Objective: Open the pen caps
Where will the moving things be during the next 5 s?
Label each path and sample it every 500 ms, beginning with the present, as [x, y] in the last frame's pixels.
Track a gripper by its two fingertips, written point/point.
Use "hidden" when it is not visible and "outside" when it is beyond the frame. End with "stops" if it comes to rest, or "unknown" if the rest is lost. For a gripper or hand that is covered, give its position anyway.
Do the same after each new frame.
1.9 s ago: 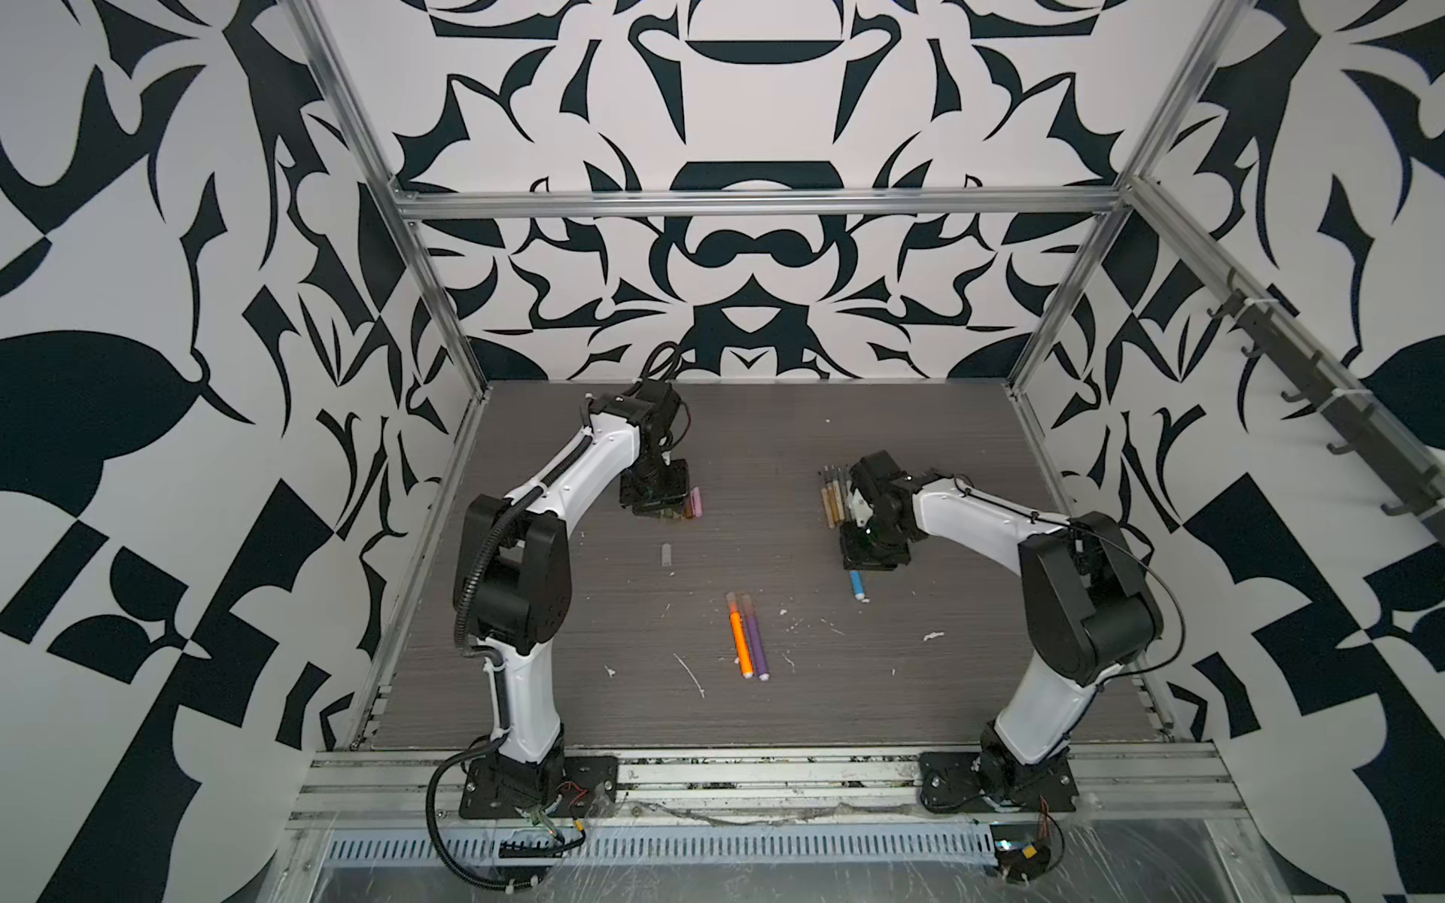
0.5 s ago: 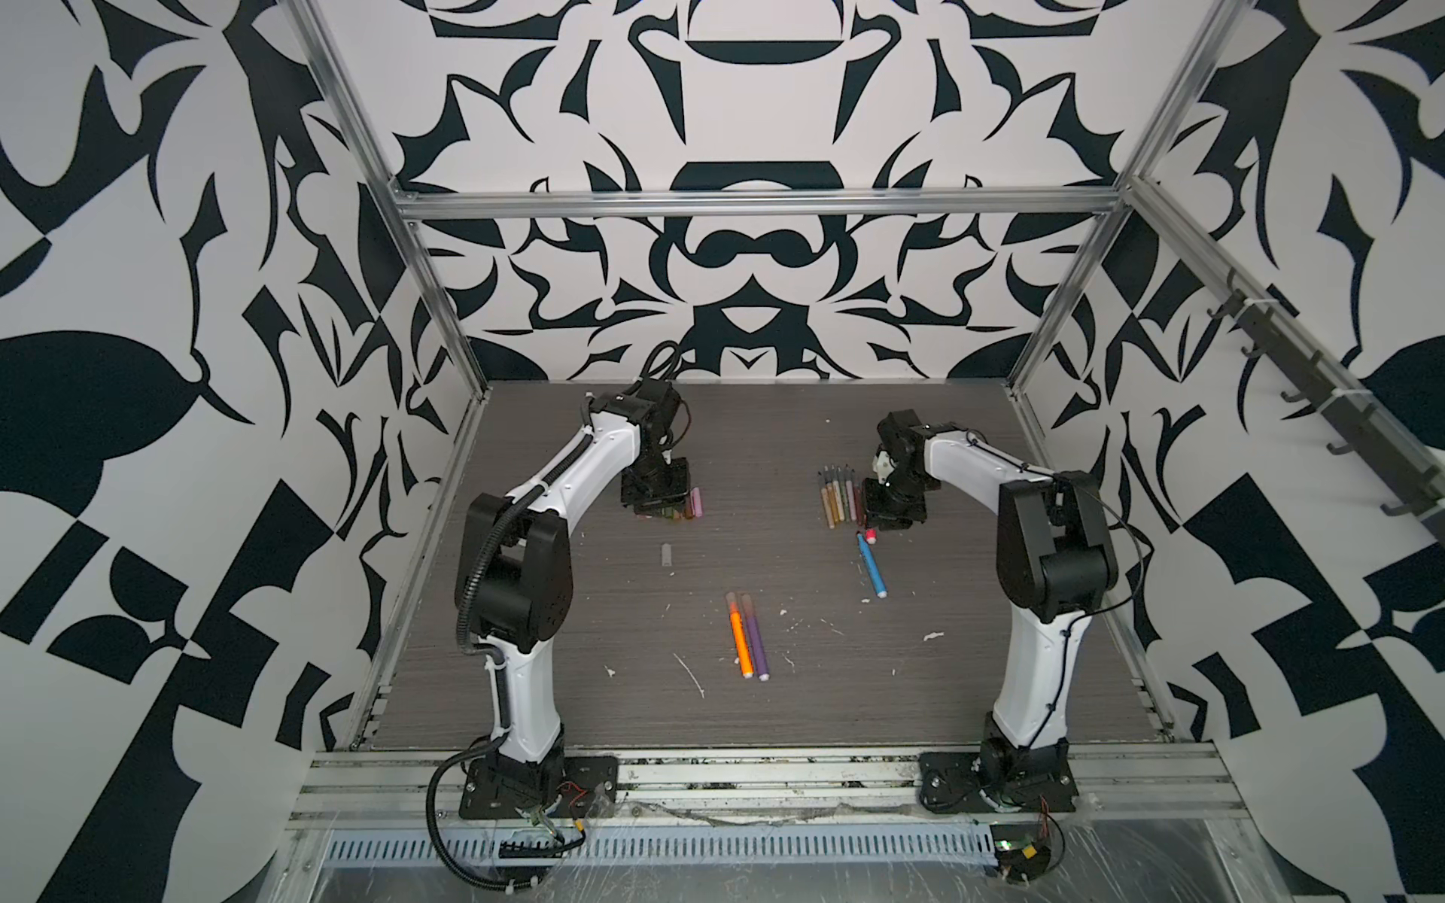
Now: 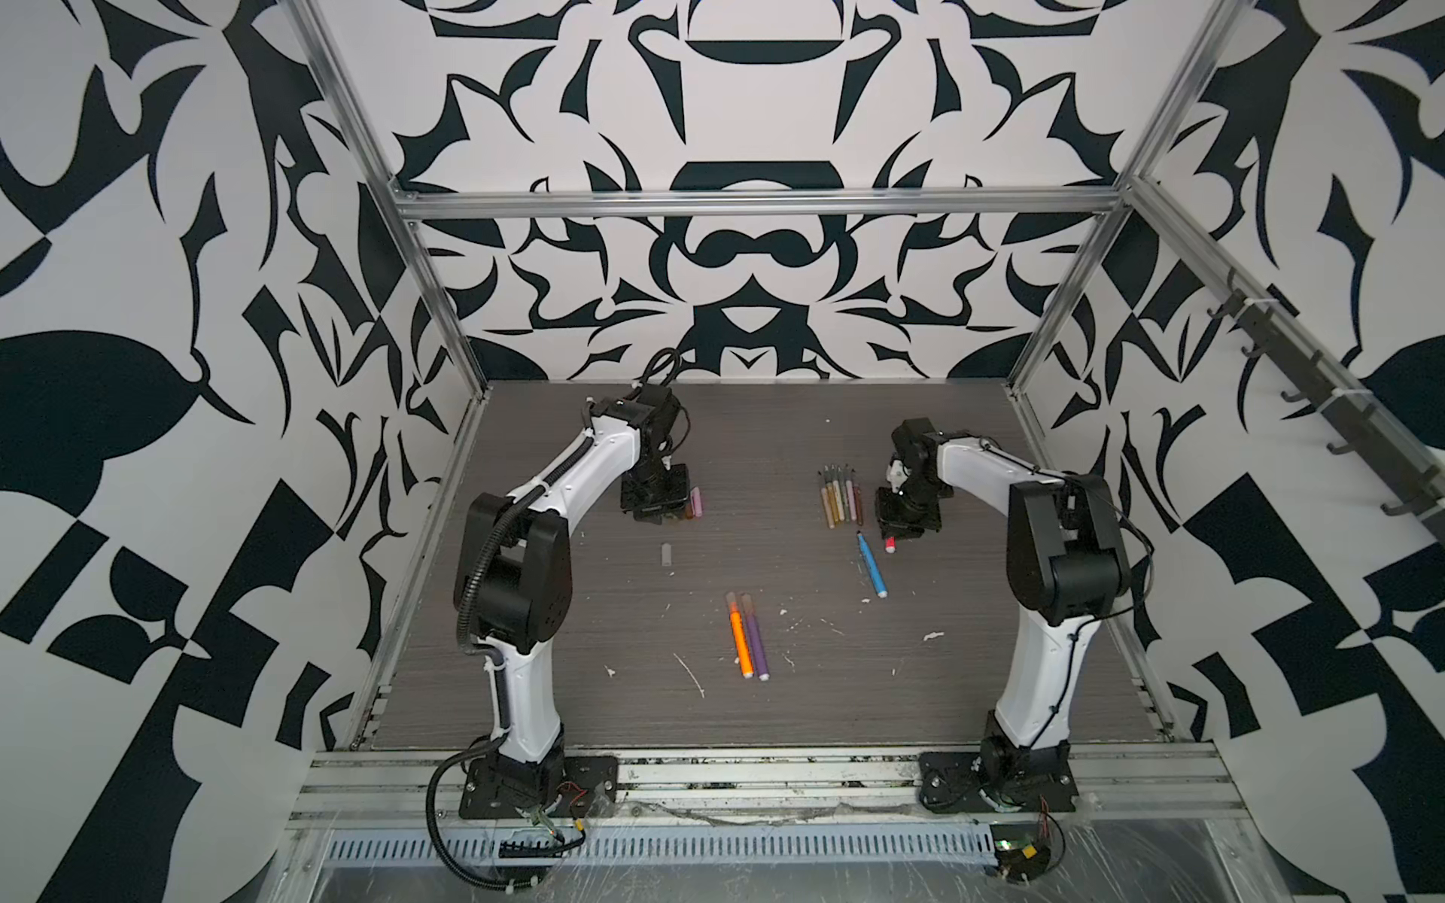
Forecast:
blue marker: [871, 567] [871, 567] [871, 567] [871, 567] [871, 567] [860, 568] [843, 572] stops
red marker: [887, 521] [896, 558] [894, 560] [892, 562] [886, 563] [869, 566] [853, 570] stops
robot's left gripper: [661, 520]/[681, 517] [664, 522]/[684, 518] [663, 518]/[683, 514] [663, 519]/[683, 515] [664, 521]/[684, 517] [664, 521]/[684, 517] [663, 523]/[683, 519] [655, 527]/[675, 521] [614, 521]/[631, 511] [620, 518]/[636, 509] [622, 512]/[638, 504]
robot's right gripper: [885, 536]/[891, 537] [892, 571]/[903, 572] [870, 560]/[897, 565] [870, 561]/[897, 566] [863, 567]/[889, 570] [865, 571]/[880, 572] [836, 578]/[853, 579] [829, 579]/[856, 580] [845, 533]/[873, 535] [859, 531]/[885, 535] [859, 534]/[886, 537]

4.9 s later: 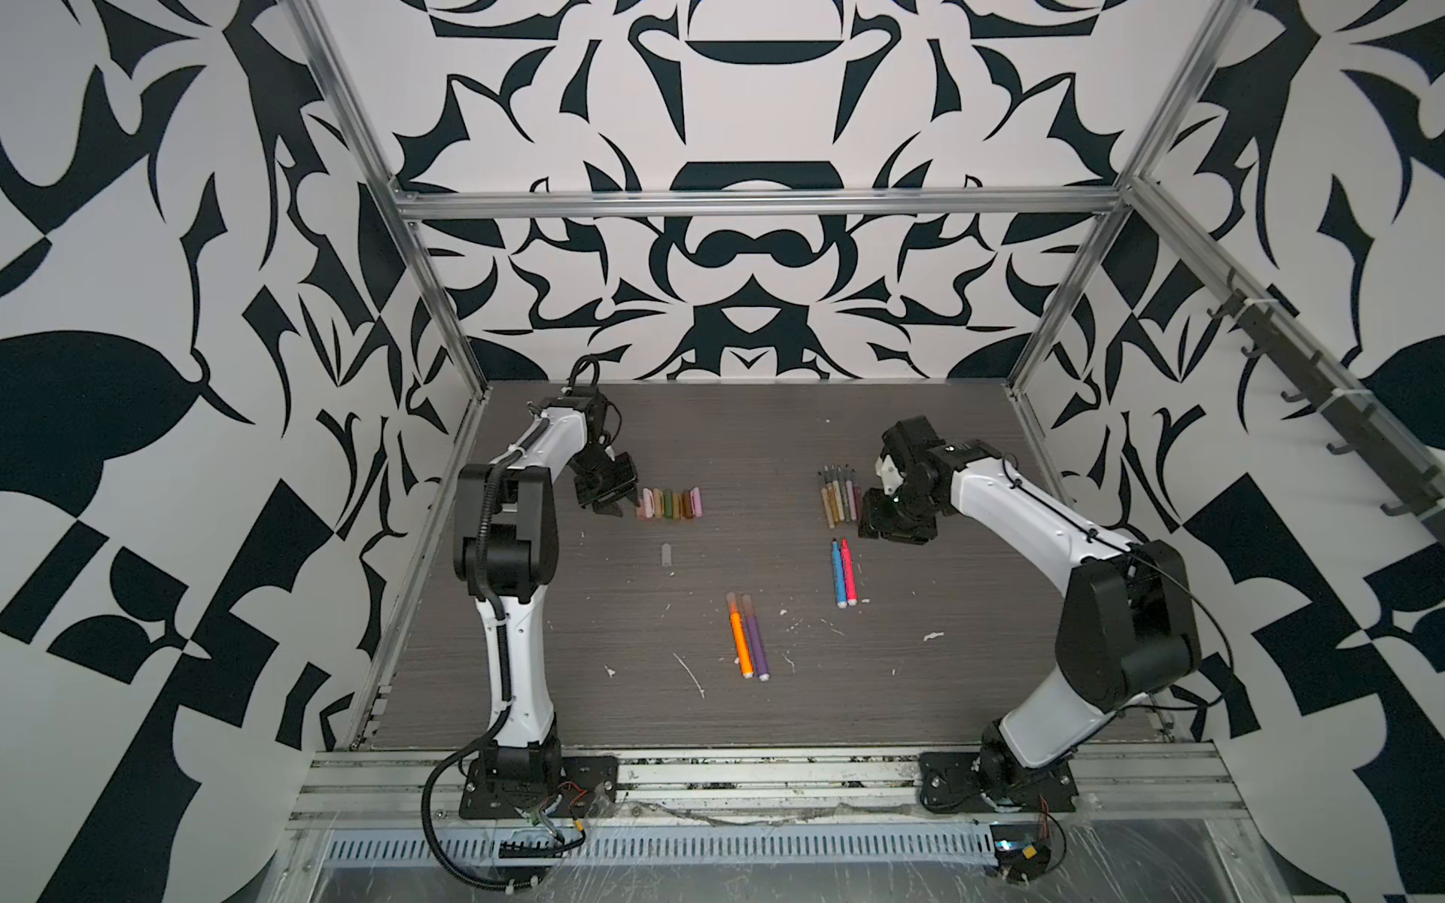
translucent red cap: [637, 506] [637, 506] [637, 506] [637, 506] [635, 511] [645, 532] [659, 555] stops
robot's left gripper: [622, 513]/[638, 505] [623, 511]/[639, 504] [625, 512]/[640, 504] [630, 512]/[645, 505] [633, 514]/[640, 511] [645, 552]/[652, 550] [653, 555]/[665, 553] [649, 544]/[666, 541] [645, 502]/[656, 500] [650, 488]/[651, 488] [654, 493]/[654, 493]

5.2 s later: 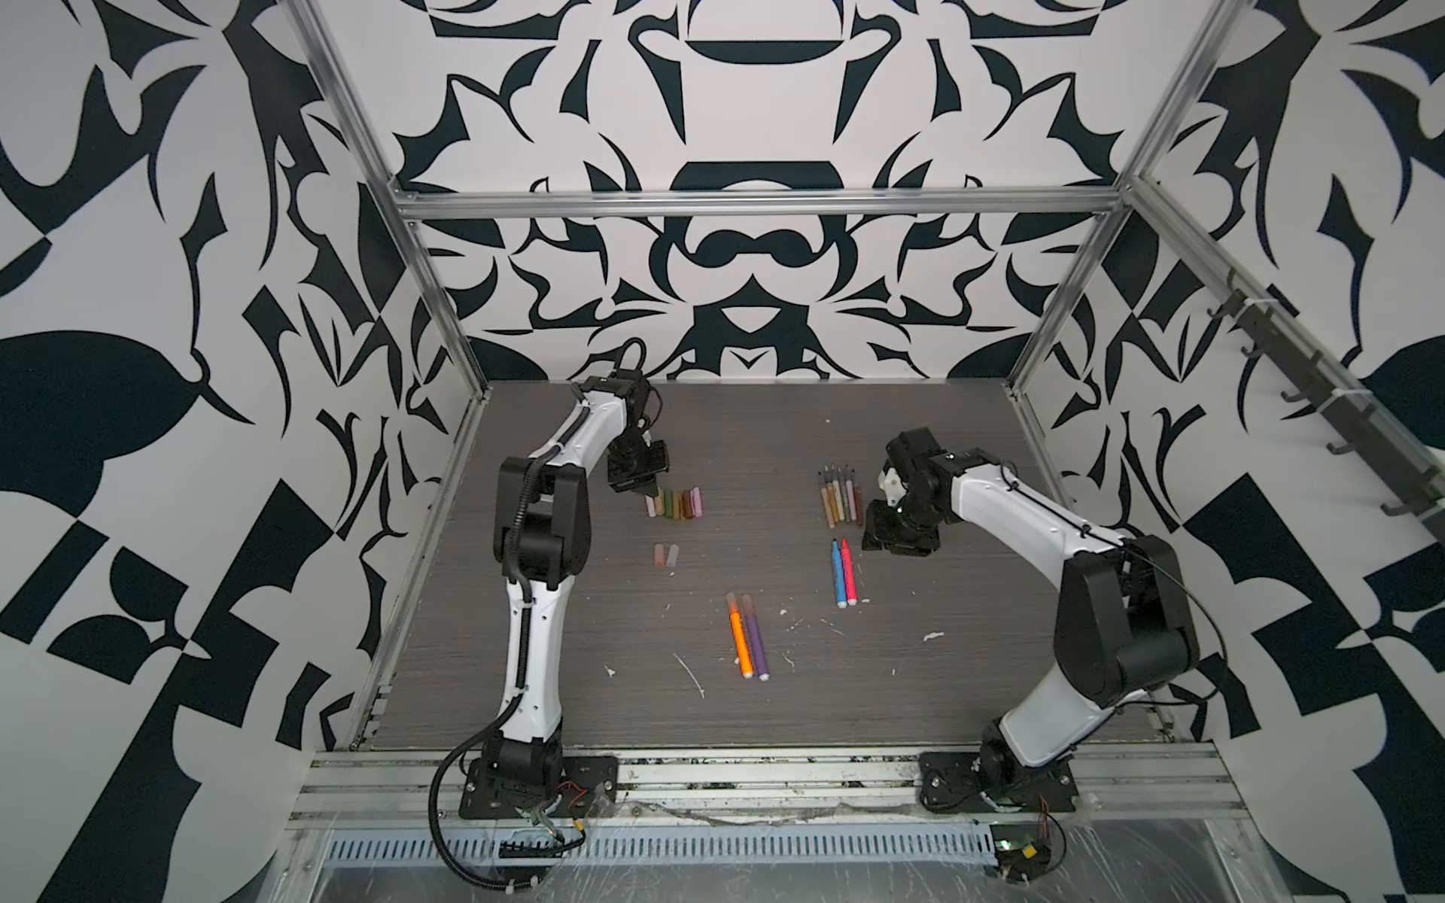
robot's left gripper: [655, 494]/[655, 494] [656, 498]/[657, 498] [657, 501]/[657, 501] [657, 503]/[657, 503] [667, 493]/[667, 493] [672, 504]/[672, 504] [672, 501]/[672, 501] [663, 517]/[663, 517] [650, 563]/[650, 563] stops
robot's right gripper: [864, 546]/[890, 550] [864, 546]/[890, 550] [864, 546]/[890, 550] [864, 546]/[890, 550] [864, 546]/[890, 550] [864, 546]/[890, 550] [864, 546]/[890, 550] [853, 544]/[879, 545] [749, 561]/[751, 560] [720, 573]/[720, 573] [698, 562]/[698, 562]

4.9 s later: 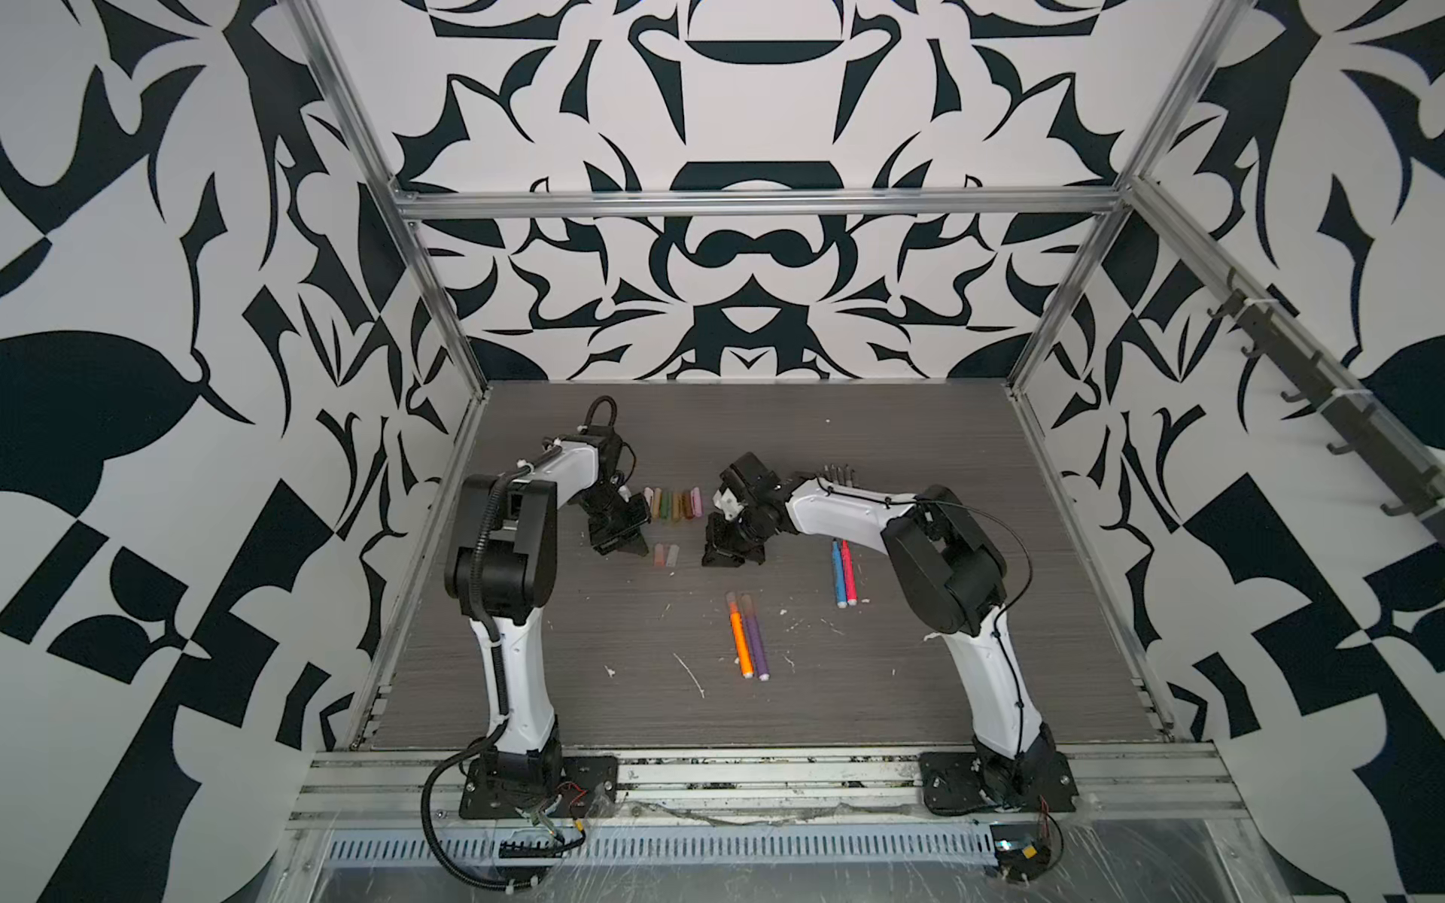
robot's left gripper: [646, 553]/[646, 553] [648, 552]/[648, 552] [651, 553]/[652, 553] [655, 553]/[655, 553] [655, 553]/[655, 553] [655, 554]/[655, 554] [655, 554]/[655, 554] [657, 555]/[657, 555] [641, 541]/[642, 541] [641, 498]/[641, 498] [647, 509]/[647, 509]
robot's right gripper: [703, 564]/[703, 564] [688, 561]/[688, 561] [680, 555]/[680, 555] [680, 555]/[680, 555] [679, 554]/[679, 554] [727, 532]/[729, 533] [759, 581]/[769, 580] [754, 597]/[765, 595] [757, 621]/[770, 617] [758, 634]/[773, 629] [758, 649]/[773, 643]

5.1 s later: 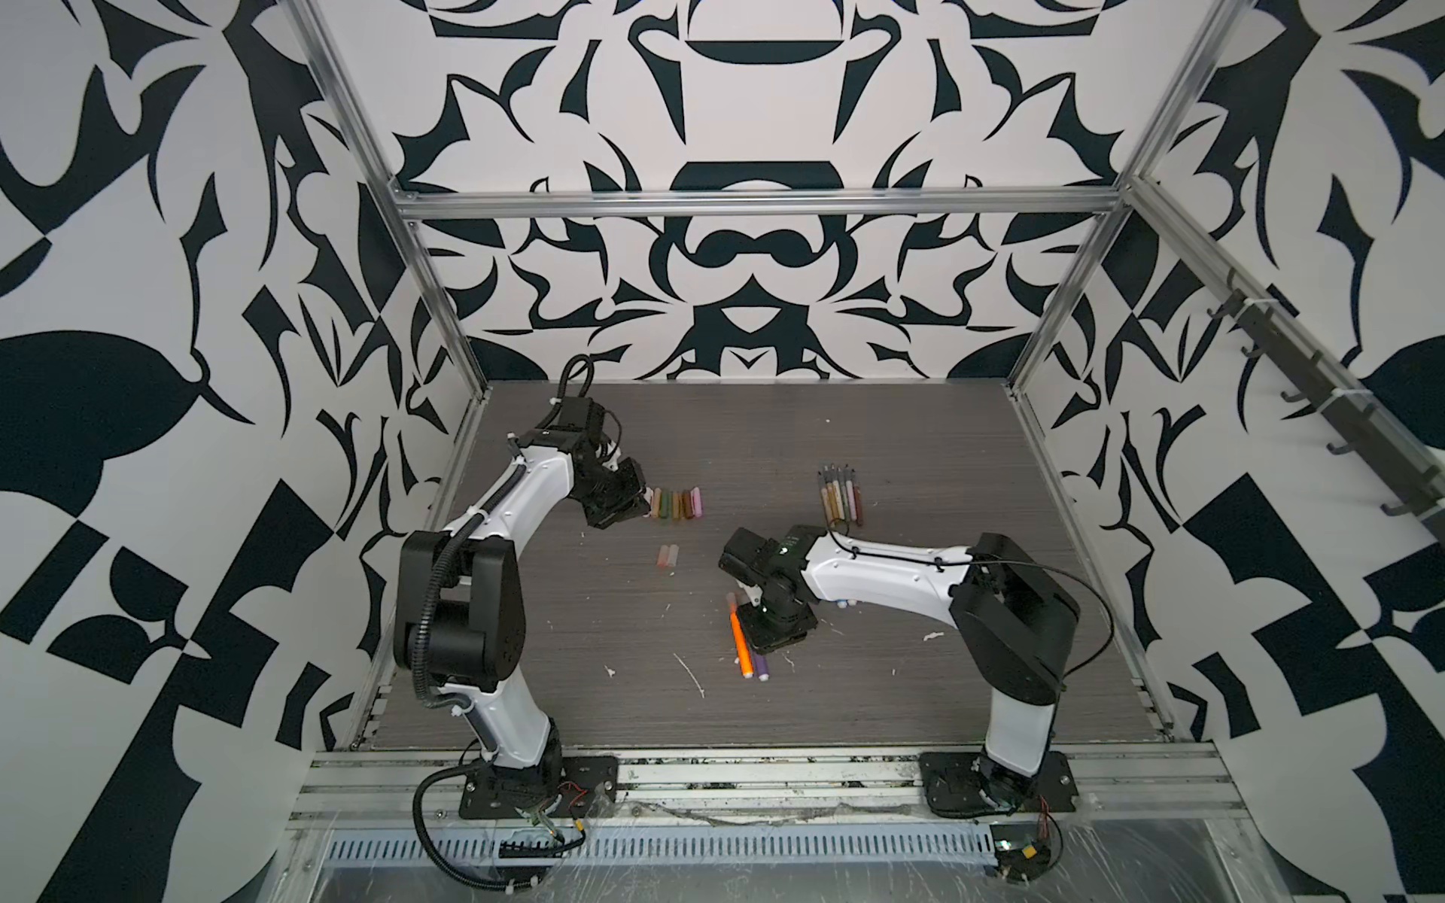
purple marker: [754, 637] [769, 627] [771, 591] [767, 568] [771, 558] [768, 550] [762, 549] [755, 536] [722, 500] [726, 499] [758, 527]
translucent purple cap: hidden hidden [761, 542] [755, 539] [759, 531] [758, 523] [754, 520] [745, 508] [709, 473] [715, 471] [745, 490]
robot's left gripper: [649, 510]/[649, 510] [681, 510]/[688, 505] [743, 531]/[756, 520] [753, 530]/[768, 518] [752, 527]/[769, 516] [747, 532]/[764, 521] [756, 526]/[760, 523] [748, 515]/[753, 511] [692, 450]/[697, 446] [723, 479]/[728, 475] [744, 482]/[749, 478]
robot's right gripper: [758, 651]/[772, 645] [768, 647]/[772, 646] [777, 588]/[783, 588] [764, 583]/[769, 583] [771, 570]/[776, 570] [764, 562]/[769, 563] [755, 558]/[765, 560] [753, 553]/[759, 554] [761, 618]/[761, 618] [730, 517]/[757, 527] [731, 524]/[735, 525]

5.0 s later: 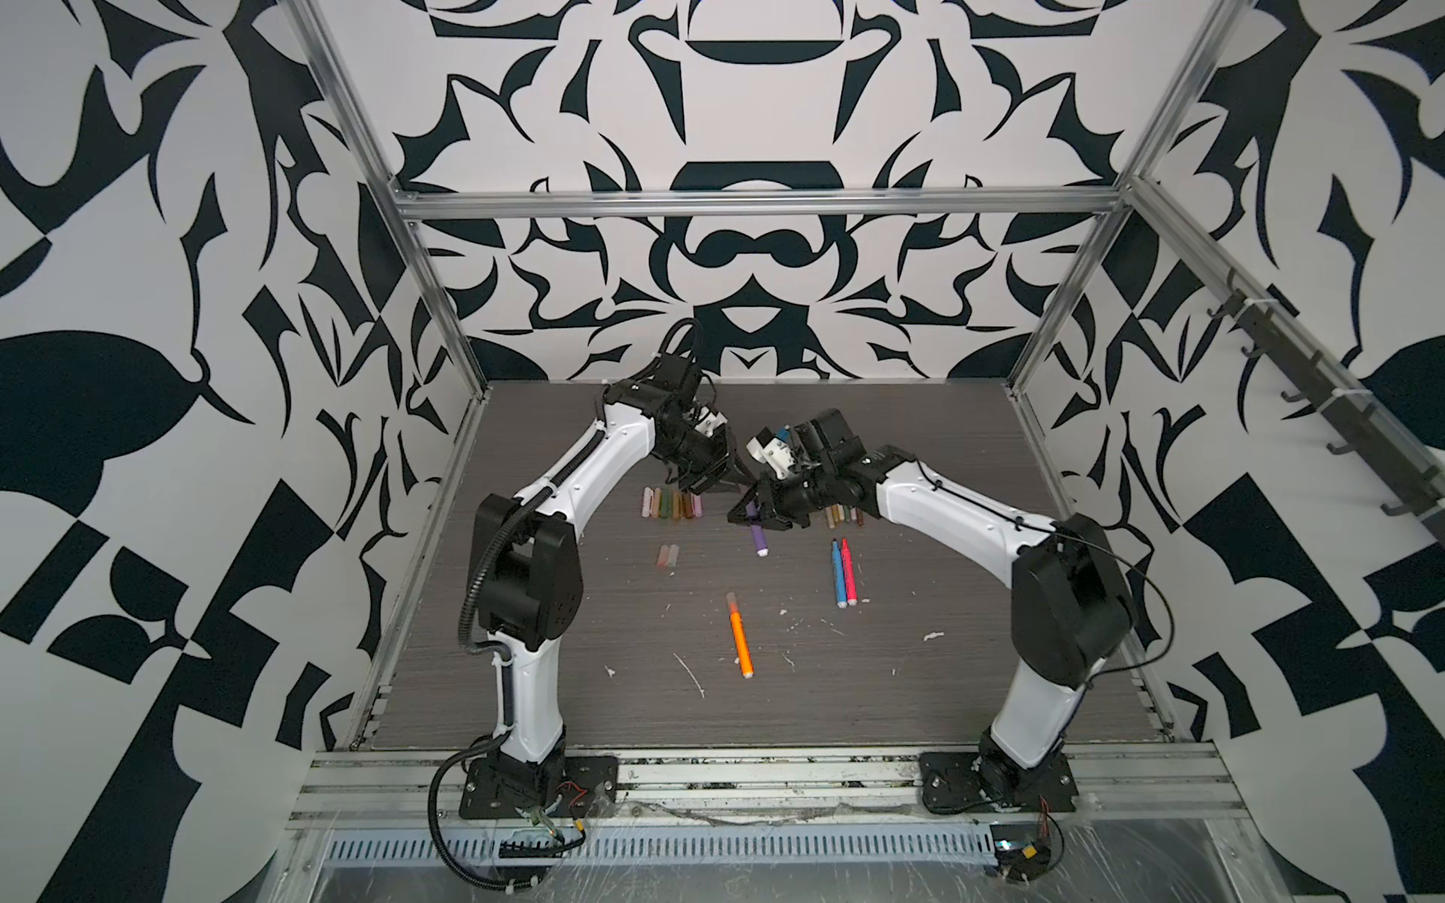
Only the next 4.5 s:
purple marker: [754, 519] [820, 586] [871, 563] [864, 577] stops
orange marker: [741, 637] [741, 637] [741, 637] [741, 637] [741, 637] [741, 637] [743, 634] [748, 612] [751, 574] [753, 563]
translucent purple cap: [745, 490] hidden hidden hidden [640, 542] stops
robot's left gripper: [743, 484]/[749, 481] [646, 462]/[652, 459] [626, 518]/[632, 516] [637, 544]/[644, 542] [638, 543]/[656, 539] [625, 520]/[645, 512] [624, 507]/[644, 495] [687, 530]/[709, 516] [730, 535]/[755, 522] [751, 538]/[755, 536]
robot's right gripper: [730, 523]/[735, 524] [810, 562]/[816, 564] [860, 564]/[866, 566] [851, 565]/[865, 571] [817, 569]/[832, 571] [725, 645]/[747, 637] [740, 658]/[752, 654] [754, 617]/[760, 616] [744, 598]/[750, 598] [752, 582]/[757, 583]

